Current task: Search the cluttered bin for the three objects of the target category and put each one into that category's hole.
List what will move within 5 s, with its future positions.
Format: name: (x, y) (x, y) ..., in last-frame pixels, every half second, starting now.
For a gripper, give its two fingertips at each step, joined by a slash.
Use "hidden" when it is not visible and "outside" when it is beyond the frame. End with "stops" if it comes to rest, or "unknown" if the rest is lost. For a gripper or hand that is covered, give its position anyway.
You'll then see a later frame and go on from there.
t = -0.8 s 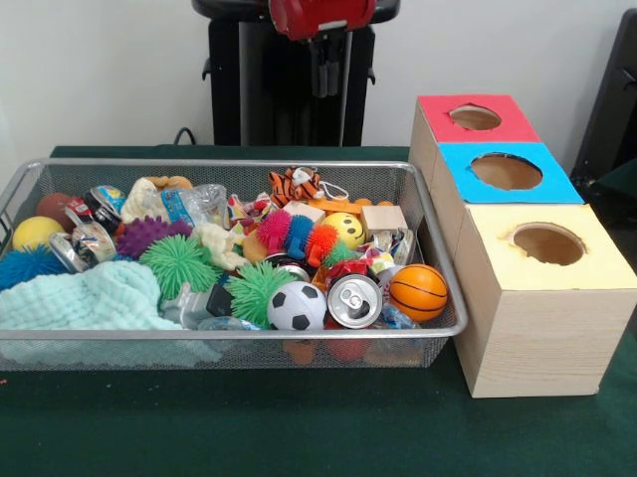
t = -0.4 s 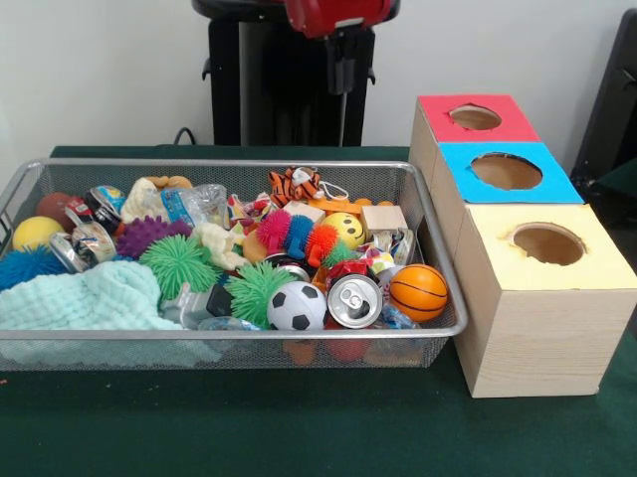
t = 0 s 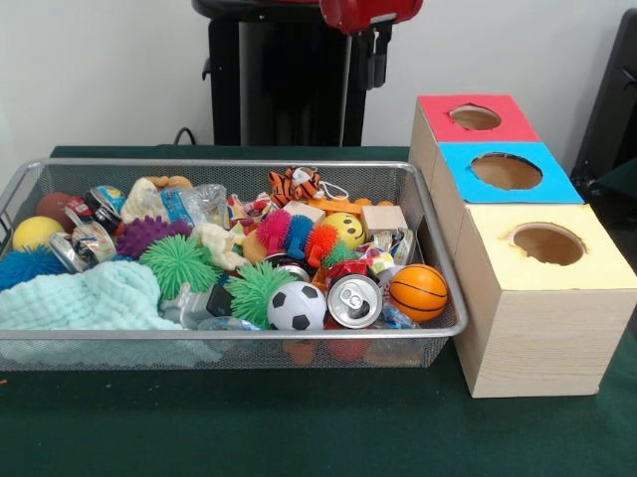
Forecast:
gripper: (373, 86)/(373, 86) (359, 87)/(359, 87) (323, 89)/(323, 89) (283, 96)/(283, 96) (249, 114)/(249, 114) (226, 136)/(226, 136) (200, 160)/(200, 160) (183, 184)/(183, 184) (157, 196)/(157, 196) (152, 197)/(152, 197) (160, 193)/(160, 193)

